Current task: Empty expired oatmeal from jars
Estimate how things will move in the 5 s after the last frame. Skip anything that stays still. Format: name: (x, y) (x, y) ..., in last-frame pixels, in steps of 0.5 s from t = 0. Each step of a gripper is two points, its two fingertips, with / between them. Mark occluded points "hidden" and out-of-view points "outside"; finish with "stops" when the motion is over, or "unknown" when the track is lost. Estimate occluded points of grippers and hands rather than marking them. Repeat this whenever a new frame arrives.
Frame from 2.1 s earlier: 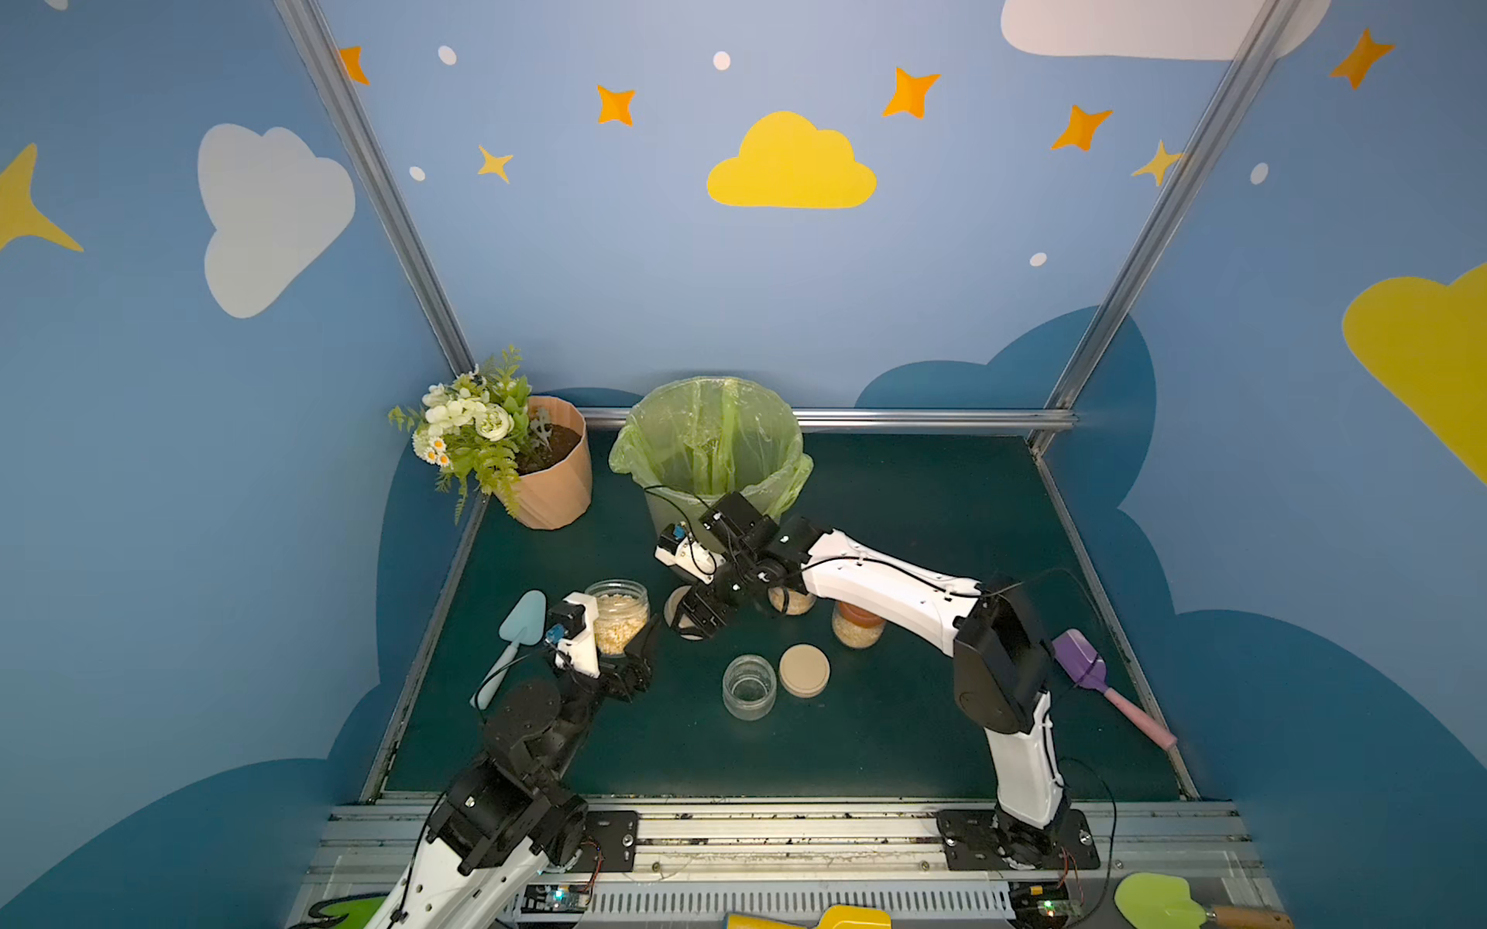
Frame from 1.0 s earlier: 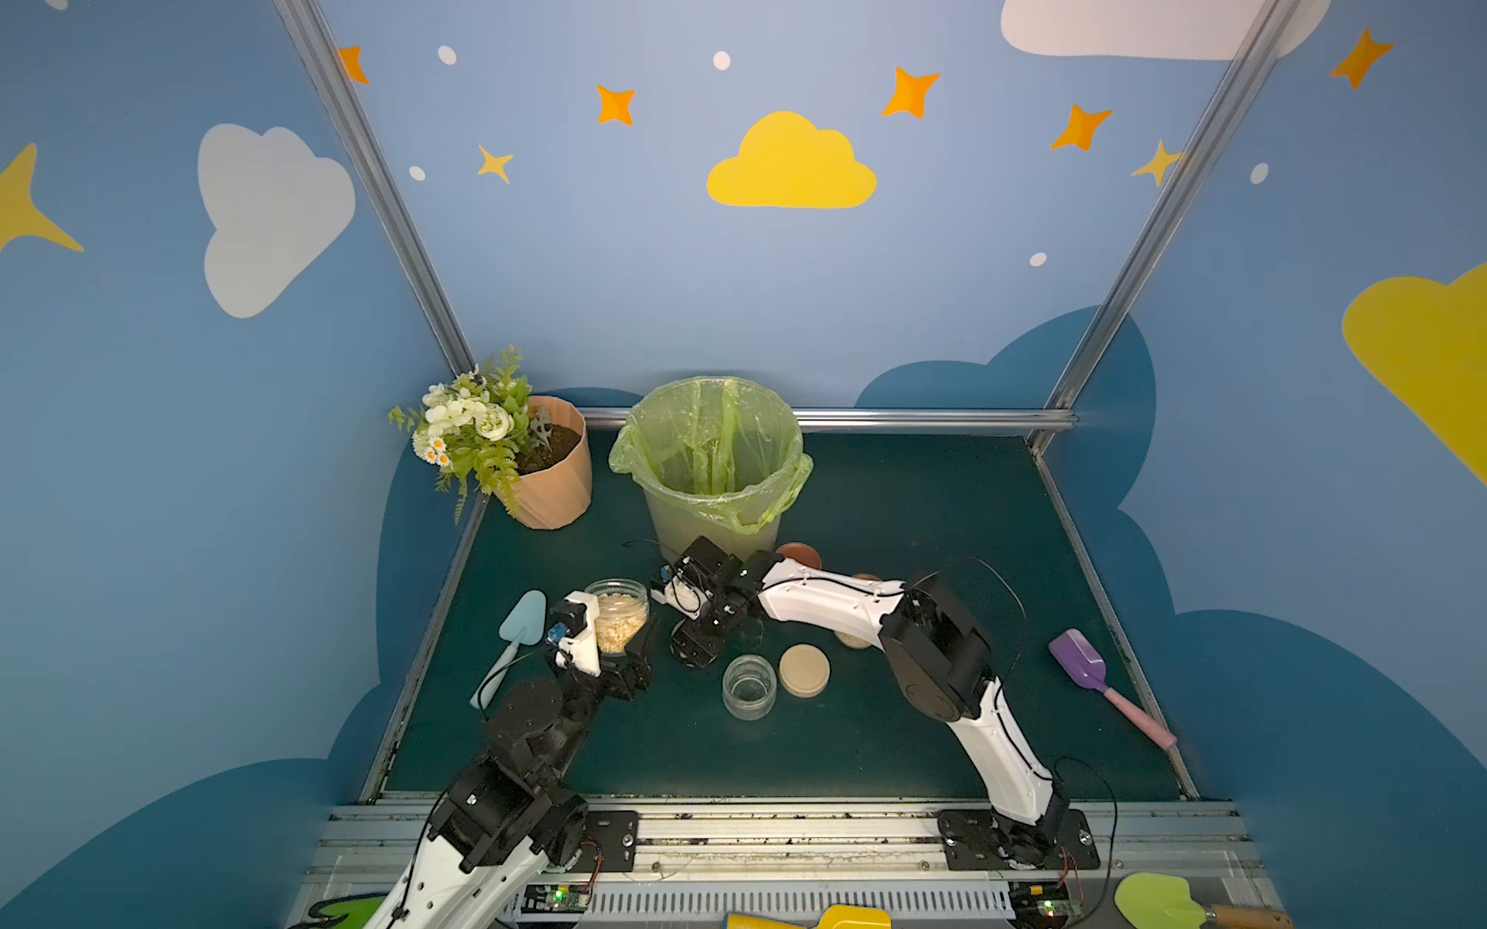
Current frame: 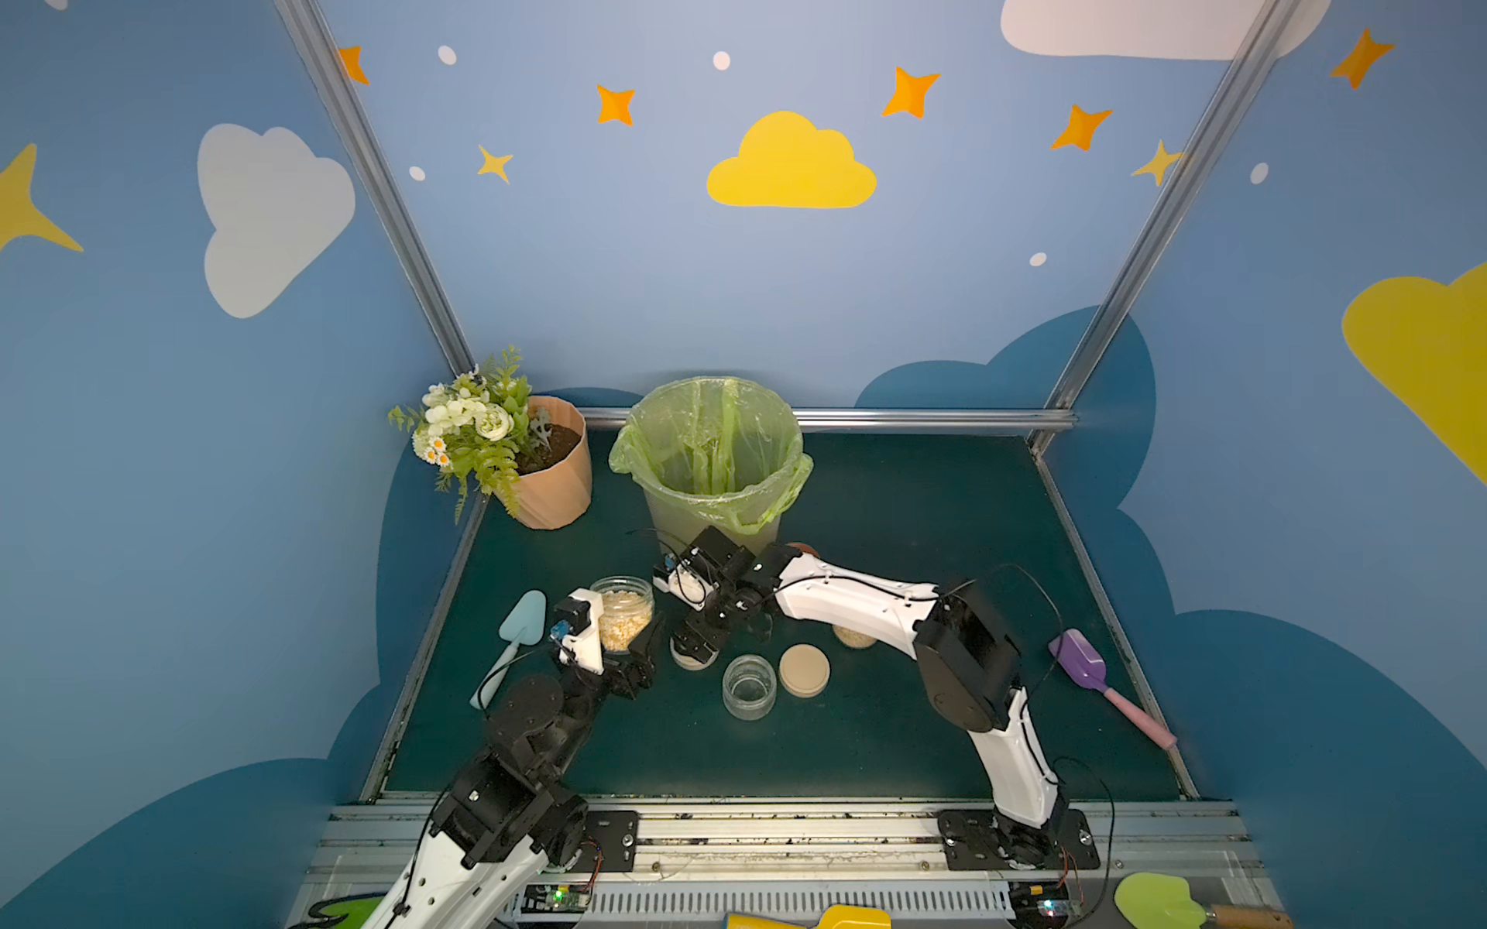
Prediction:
open glass oatmeal jar: (620, 613) (622, 598) (642, 578) (694, 537) (748, 482) (779, 465) (789, 459) (788, 456) (787, 449) (780, 439) (764, 425)
left gripper: (590, 611)/(655, 622) (592, 596)/(663, 607) (612, 571)/(686, 587) (666, 530)/(733, 550) (723, 475)/(785, 503) (759, 453)/(808, 486) (771, 445)/(815, 479) (770, 442)/(815, 475) (765, 439)/(813, 471) (751, 438)/(807, 468) (726, 443)/(782, 459)
right gripper: (672, 634)/(706, 655) (687, 623)/(720, 647) (731, 604)/(757, 637) (781, 541)/(820, 571) (783, 474)/(812, 502) (778, 448)/(792, 477) (772, 438)/(782, 468) (770, 435)/(779, 465) (767, 432)/(777, 459) (758, 422)/(773, 451) (741, 408)/(763, 440)

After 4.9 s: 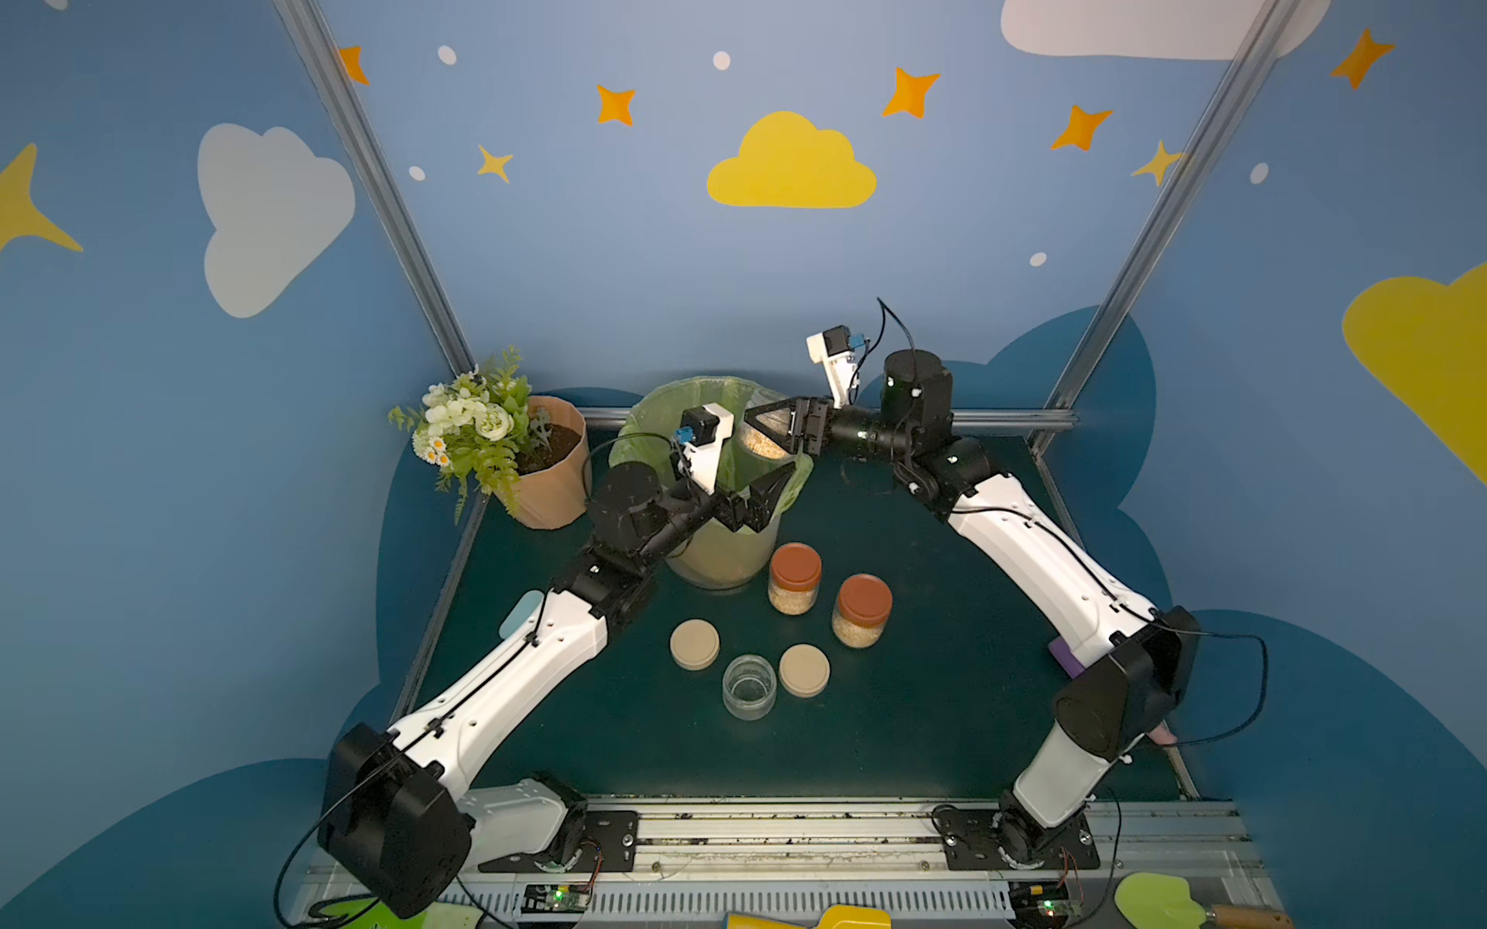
open glass oatmeal jar: (769, 430) (749, 413) (734, 404) stops
left gripper: (734, 441)/(795, 464) (703, 448)/(747, 445) (675, 444)/(717, 423) (652, 432)/(699, 403) (654, 433)/(699, 401) (662, 427)/(705, 394) (663, 419)/(703, 382) stops
right gripper: (746, 413)/(767, 444) (729, 392)/(753, 429) (717, 378)/(741, 420) (712, 388)/(733, 432) stops

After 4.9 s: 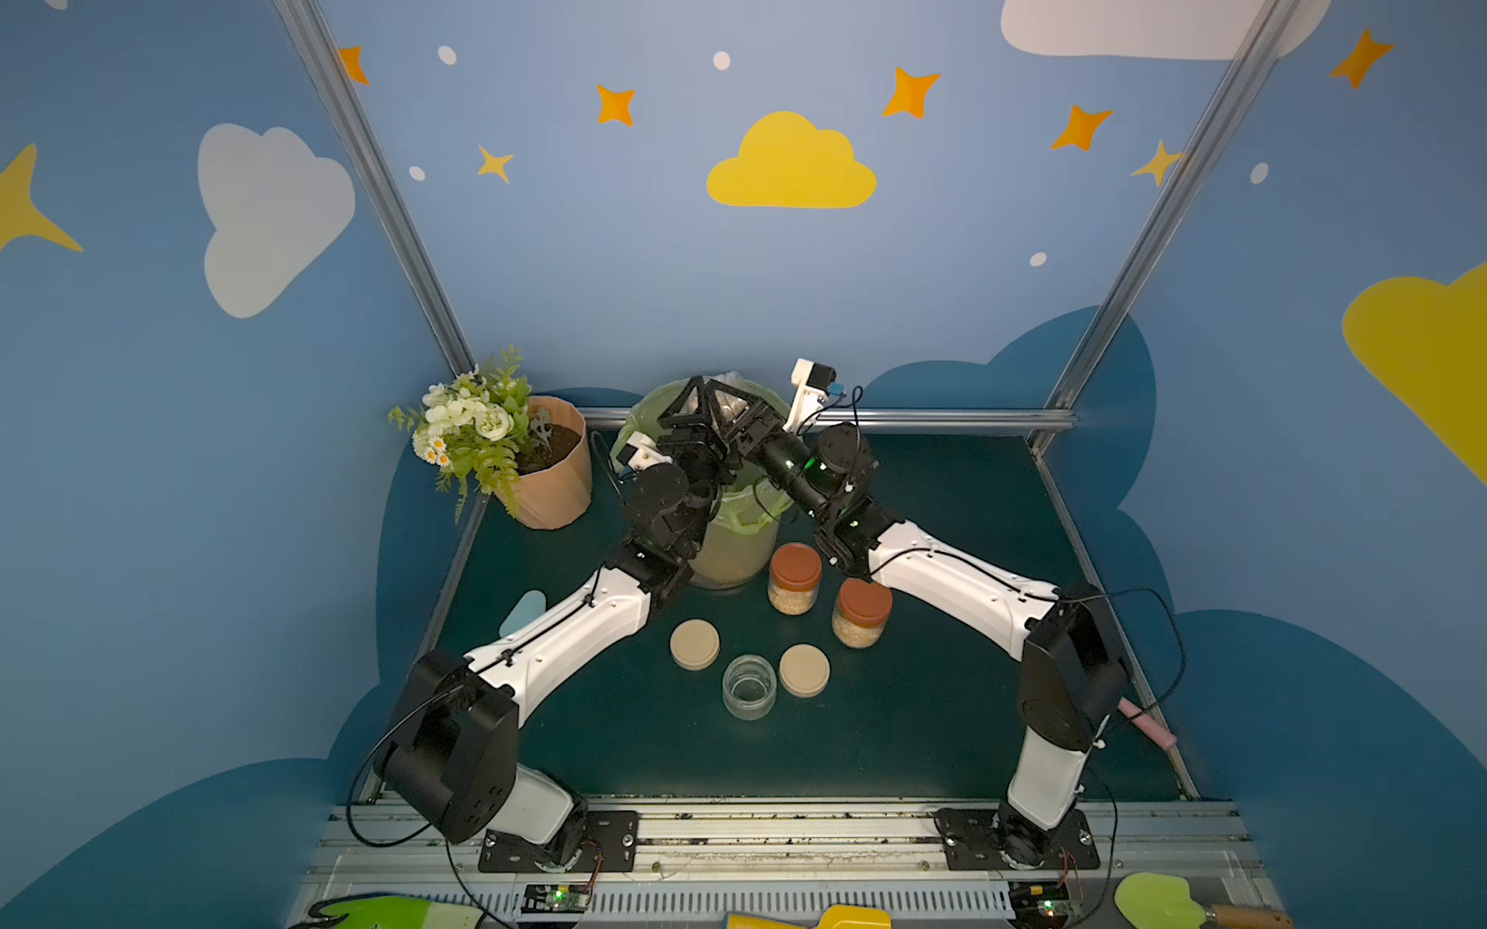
open glass oatmeal jar: (727, 406) (727, 408) (727, 409) (727, 411) (719, 417) (701, 412) (687, 398) (681, 388) (676, 394) (676, 406) (689, 419)
left gripper: (662, 416)/(699, 376) (662, 417)/(701, 378) (662, 418)/(702, 379) (664, 418)/(702, 381) (658, 418)/(694, 381) (645, 411)/(678, 377) (630, 393)/(665, 363) (625, 378)/(664, 353) (631, 377)/(672, 359) (643, 381)/(684, 371) (674, 388)/(711, 387)
right gripper: (709, 381)/(725, 427) (709, 382)/(725, 429) (709, 383)/(725, 430) (709, 385)/(725, 432) (705, 398)/(721, 442) (707, 410)/(725, 451) (711, 404)/(733, 444) (715, 400)/(739, 440) (718, 423)/(741, 458) (720, 441)/(741, 472) (721, 448)/(742, 478)

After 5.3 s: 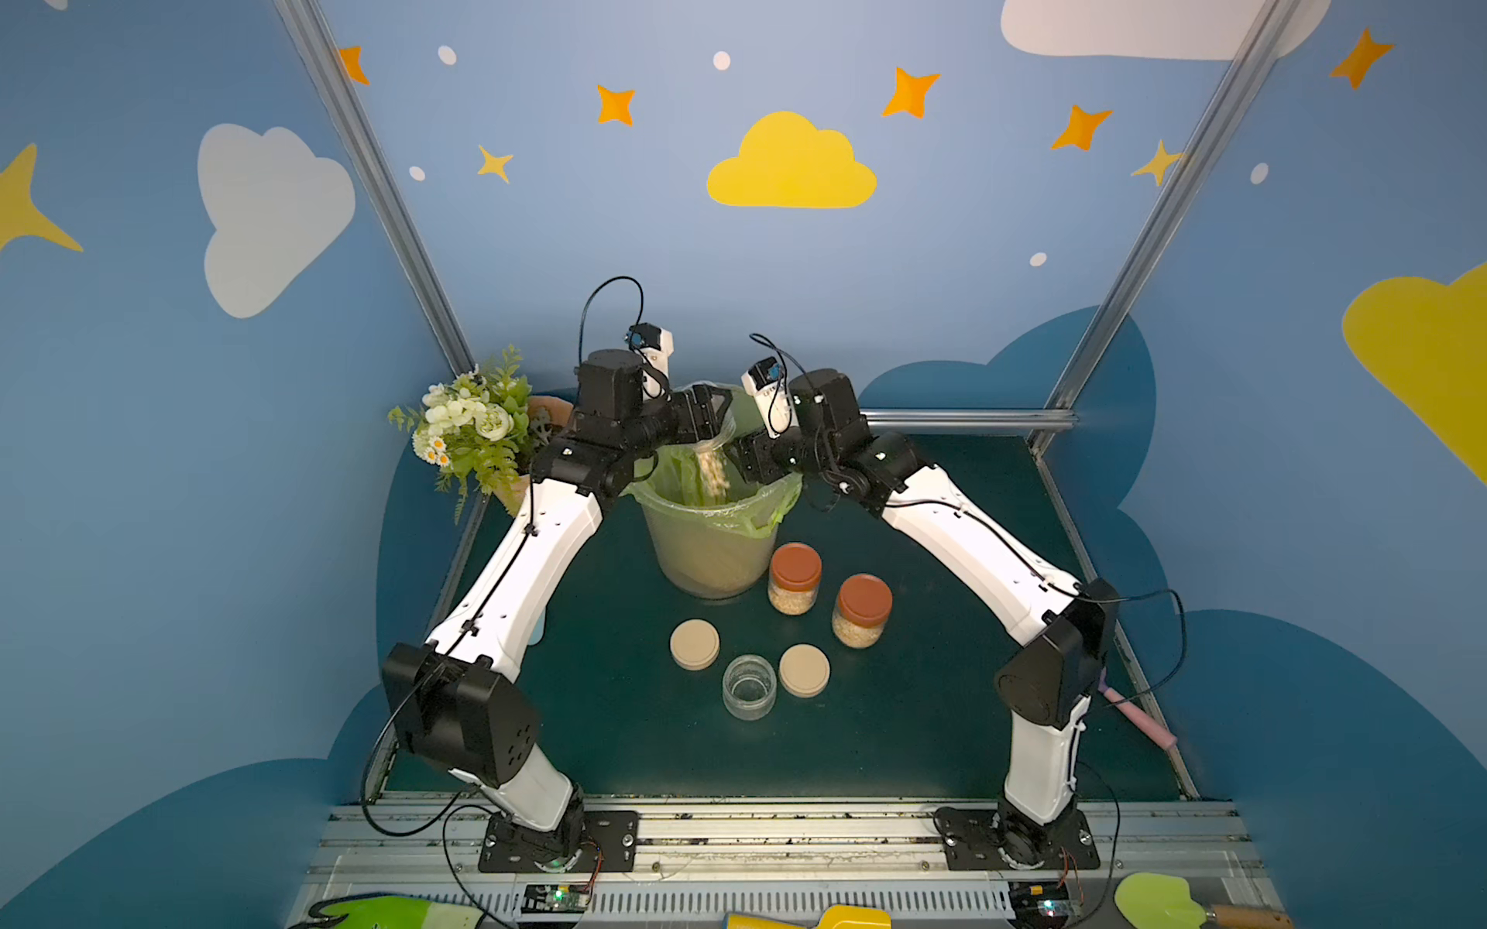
open glass oatmeal jar: (702, 423) (698, 433) (709, 441) (705, 443) (691, 438) (682, 426) (674, 418) (709, 453) (699, 464) stops
left gripper: (697, 390)/(732, 395) (697, 407)/(728, 411) (706, 417)/(737, 420) (704, 419)/(736, 422) (689, 412)/(721, 414) (667, 399)/(701, 396) (632, 399)/(674, 376) (648, 444)/(695, 413) (633, 464)/(678, 427) (626, 474)/(669, 435) (625, 476)/(669, 437)
right gripper: (723, 448)/(743, 478) (730, 458)/(750, 488) (732, 460)/(752, 490) (737, 464)/(756, 494) (736, 462)/(757, 492) (738, 455)/(765, 487) (769, 418)/(802, 462) (737, 434)/(771, 483) (716, 437)/(753, 489) (702, 443)/(737, 496) (688, 445)/(725, 499)

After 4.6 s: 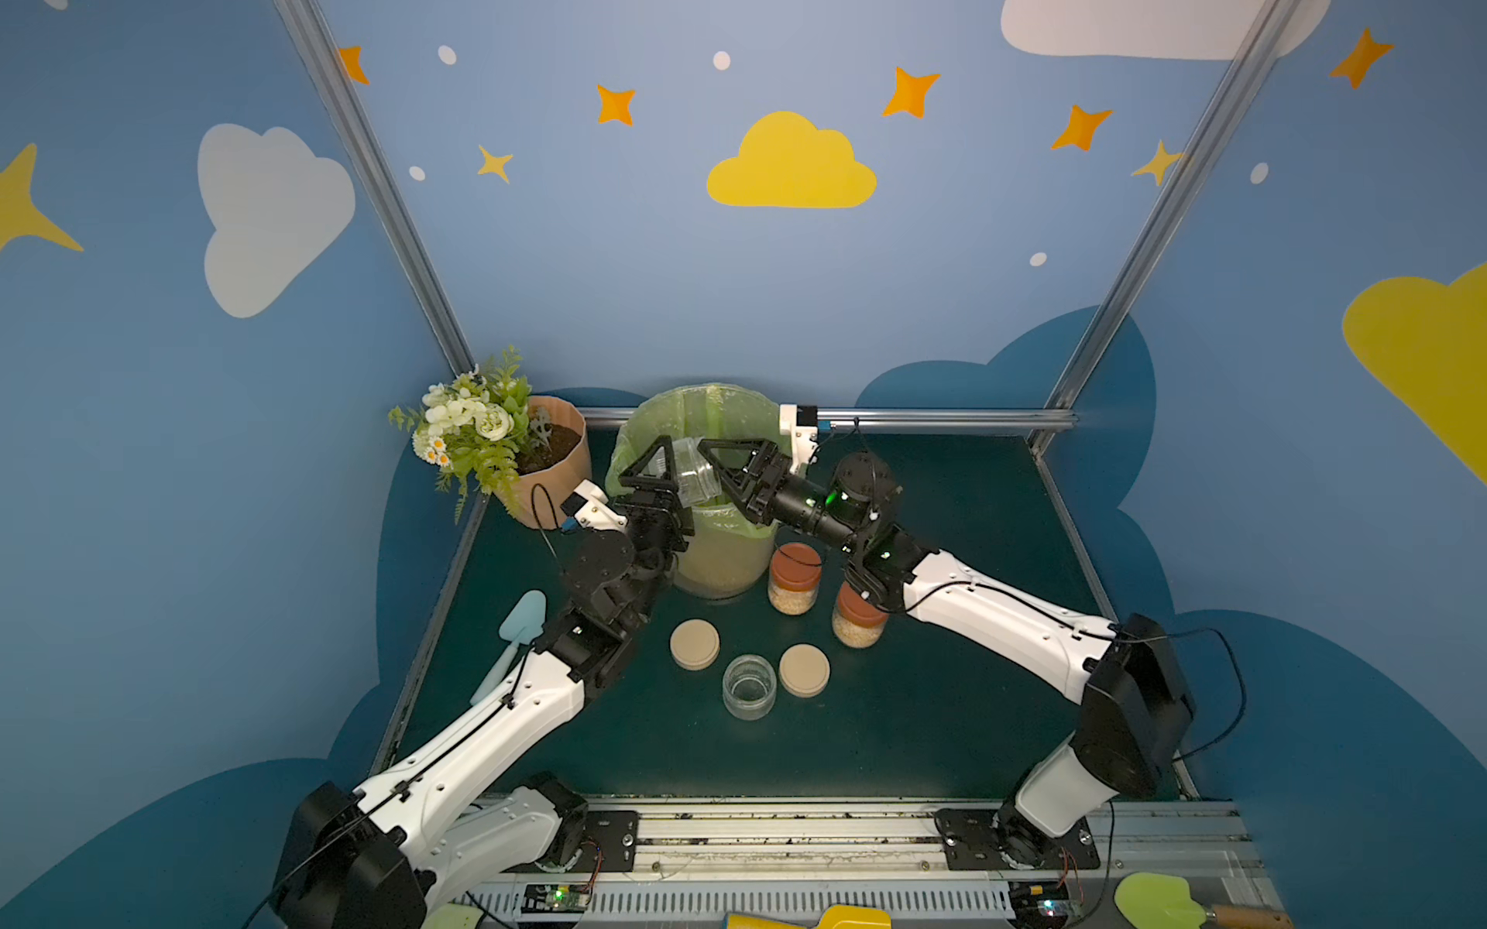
open glass oatmeal jar: (692, 471) (692, 471) (695, 474) (680, 548) (666, 622) (662, 674) (672, 691) stops
left gripper: (625, 476)/(667, 437) (625, 476)/(669, 437) (625, 476)/(669, 439) (589, 538)/(634, 516) (553, 599)/(599, 593) (545, 626)/(592, 633) (572, 605)/(618, 622) (583, 592)/(627, 613) (646, 548)/(671, 587) (752, 527)/(747, 570) (770, 559)/(766, 597)
right gripper: (699, 444)/(734, 497) (685, 446)/(723, 499) (681, 453)/(718, 502) (664, 534)/(697, 576) (647, 615)/(677, 650) (641, 673)/(669, 703) (650, 691)/(679, 722) (652, 688)/(686, 725) (707, 655)/(736, 689) (830, 615)/(843, 656) (832, 604)/(842, 641)

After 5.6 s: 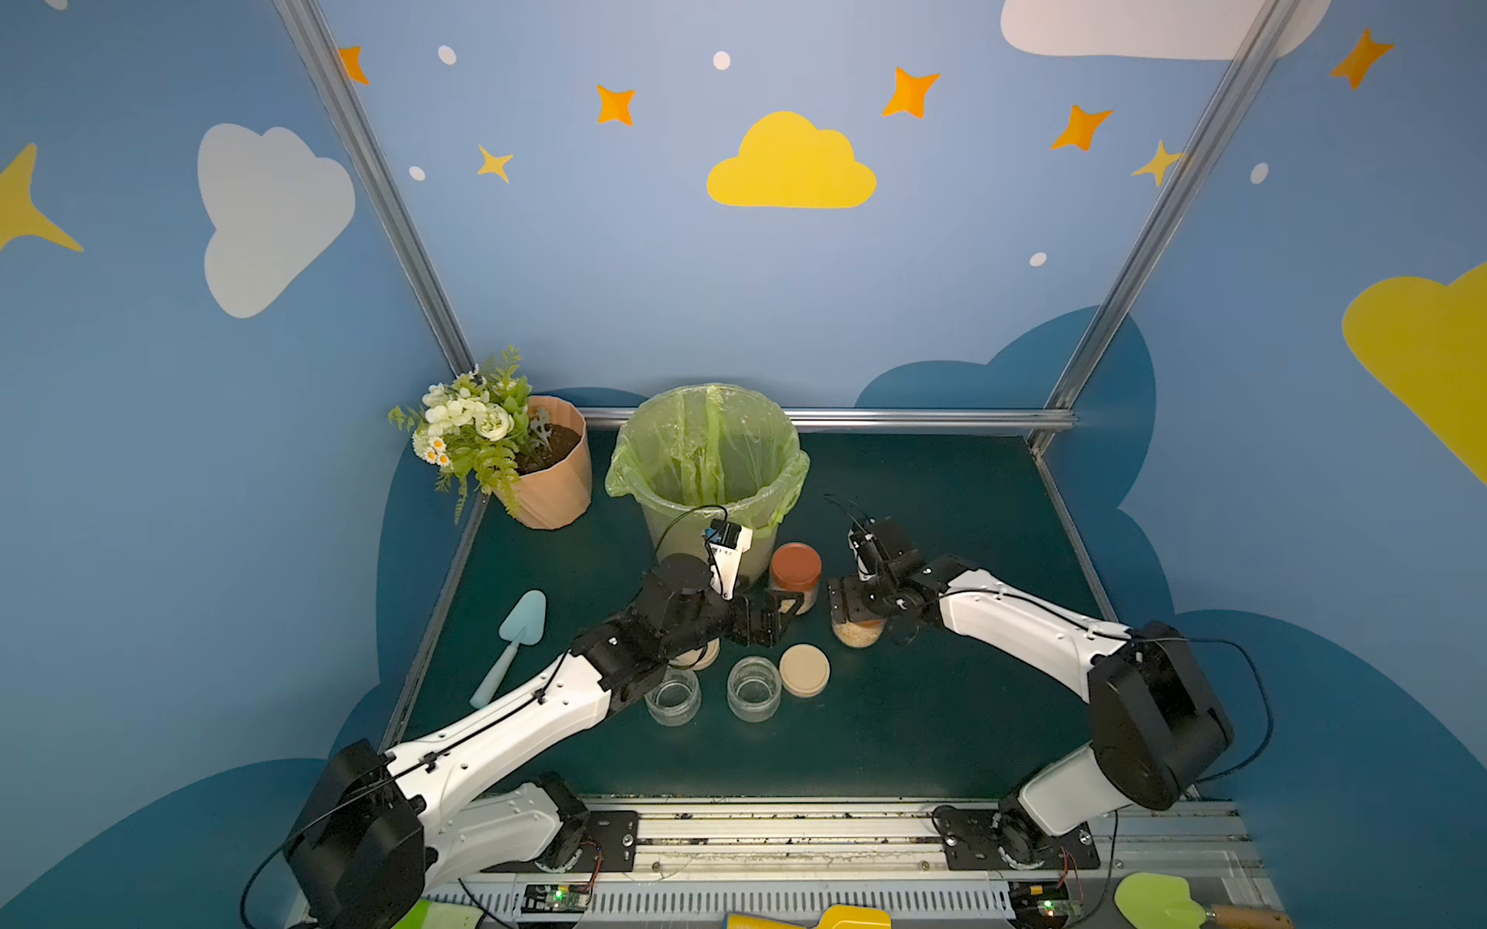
oatmeal jar with red-brown lid: (860, 611) (862, 613) (874, 622) (880, 610) (885, 599) stops
left gripper: (792, 597)/(788, 629) (797, 604)/(790, 636) (806, 629)/(813, 662) (844, 605)/(853, 648) (874, 585)/(886, 636) (874, 583)/(888, 634) (876, 583)/(889, 633) (878, 581)/(885, 629) (880, 579)/(881, 625) (880, 578)/(884, 617) (878, 578)/(892, 608)
right gripper: (834, 590)/(841, 622) (836, 592)/(846, 625) (853, 595)/(860, 629) (876, 575)/(883, 615) (895, 559)/(902, 603) (896, 557)/(905, 602) (904, 558)/(915, 605) (916, 571)/(937, 611) (929, 584)/(958, 617) stops

